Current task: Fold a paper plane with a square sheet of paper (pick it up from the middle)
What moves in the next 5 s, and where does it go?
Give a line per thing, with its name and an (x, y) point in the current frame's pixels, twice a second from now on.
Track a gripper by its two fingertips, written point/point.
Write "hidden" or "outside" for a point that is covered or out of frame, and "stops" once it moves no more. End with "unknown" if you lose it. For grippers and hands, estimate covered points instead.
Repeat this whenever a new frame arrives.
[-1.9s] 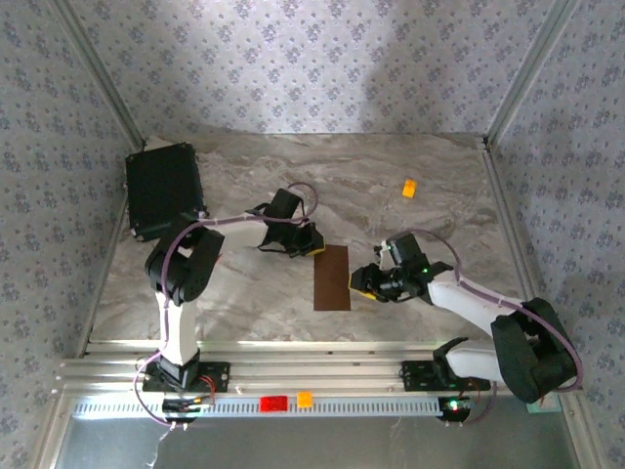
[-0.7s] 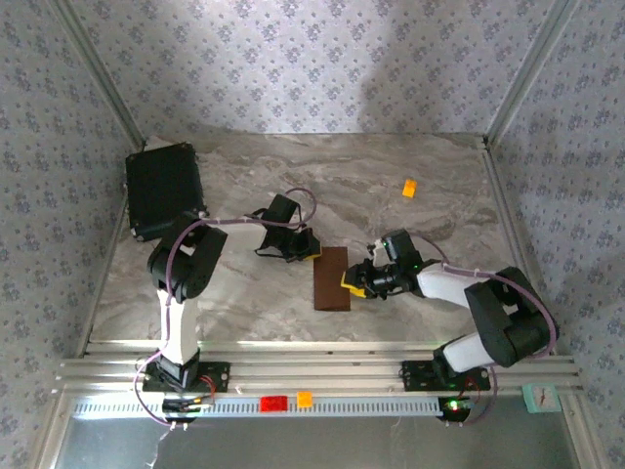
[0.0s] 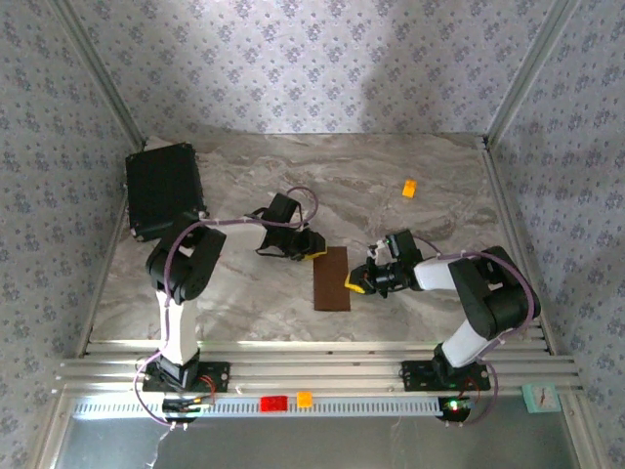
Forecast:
robot's left gripper: (317, 254)/(324, 251) (309, 237)/(322, 233) (300, 252)/(313, 250) (302, 258)/(315, 258) (320, 281)/(336, 296) (331, 288)/(345, 310) (333, 286)/(345, 308) (335, 291)/(340, 299) (333, 285)/(335, 287) (332, 272)/(334, 273) (331, 279)/(332, 279)
robot's right gripper: (346, 284)/(347, 284) (344, 277)/(345, 277) (340, 267)/(342, 270) (342, 268)/(342, 269) (343, 268)/(343, 268) (343, 268)/(343, 268) (342, 268)/(343, 269) (341, 266)/(344, 270) (360, 258)/(368, 267) (379, 262)/(385, 267) (350, 290)/(351, 291)

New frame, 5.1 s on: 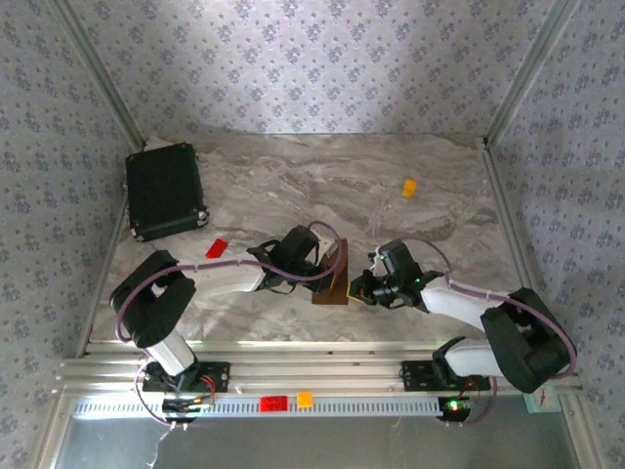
robot's right gripper: (348, 293)/(349, 293) (334, 287)/(334, 288) (331, 281)/(332, 282) (332, 281)/(332, 281) (332, 281)/(333, 281) (332, 281)/(333, 281) (332, 280)/(332, 280) (335, 284)/(336, 285) (330, 283)/(330, 284) (330, 281)/(330, 282) (334, 285)/(334, 285)

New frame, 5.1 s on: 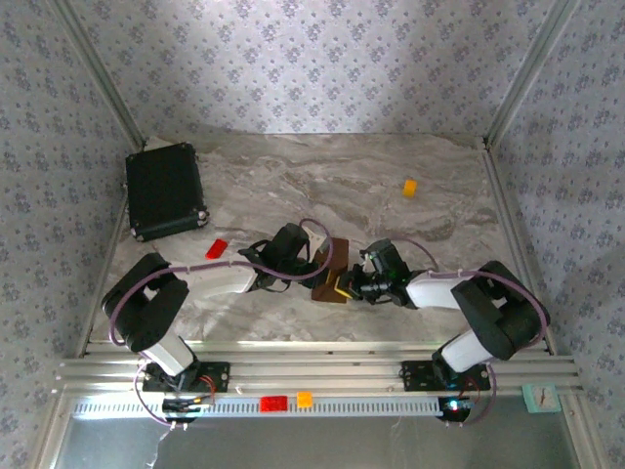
robot's right gripper: (336, 287)/(337, 287) (346, 292)/(346, 293) (347, 287)/(348, 287) (348, 292)/(348, 292) stops

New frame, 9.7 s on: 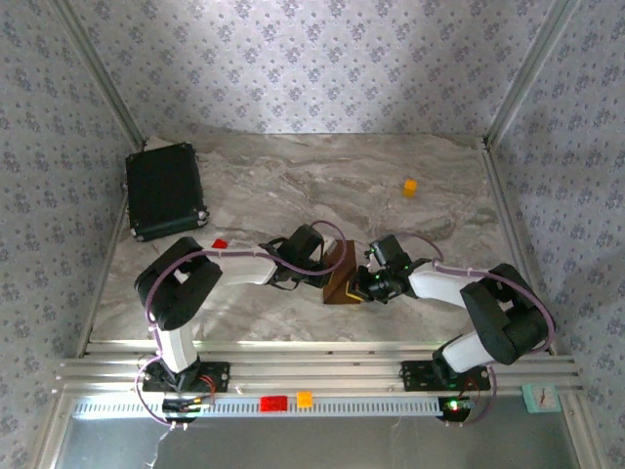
robot's right gripper: (349, 292)/(349, 293) (349, 292)/(349, 292) (348, 292)/(349, 292) (345, 272)/(345, 272) (338, 278)/(339, 278) (342, 270)/(342, 271) (353, 272)/(353, 272) (348, 269)/(348, 269) (359, 267)/(359, 268) (347, 277)/(347, 277) (345, 268)/(345, 268)

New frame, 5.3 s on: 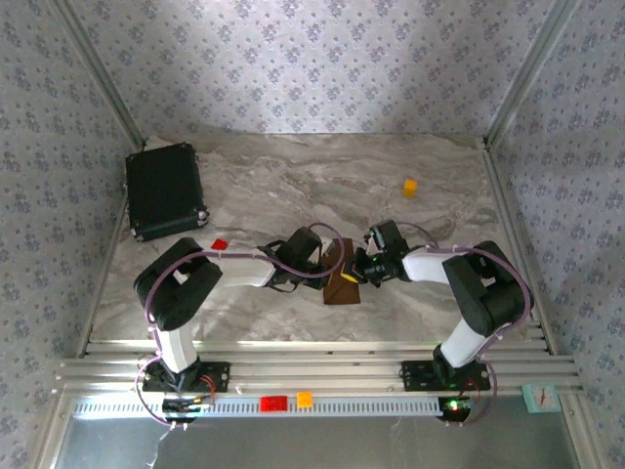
robot's left gripper: (327, 277)/(327, 277) (314, 267)/(325, 270) (335, 283)/(336, 283) (337, 291)/(337, 291) (331, 297)/(332, 297) (333, 293)/(333, 293) (335, 297)/(335, 297) (325, 305)/(325, 305) (326, 293)/(327, 293) (332, 295)/(332, 295) (324, 299)/(324, 299)

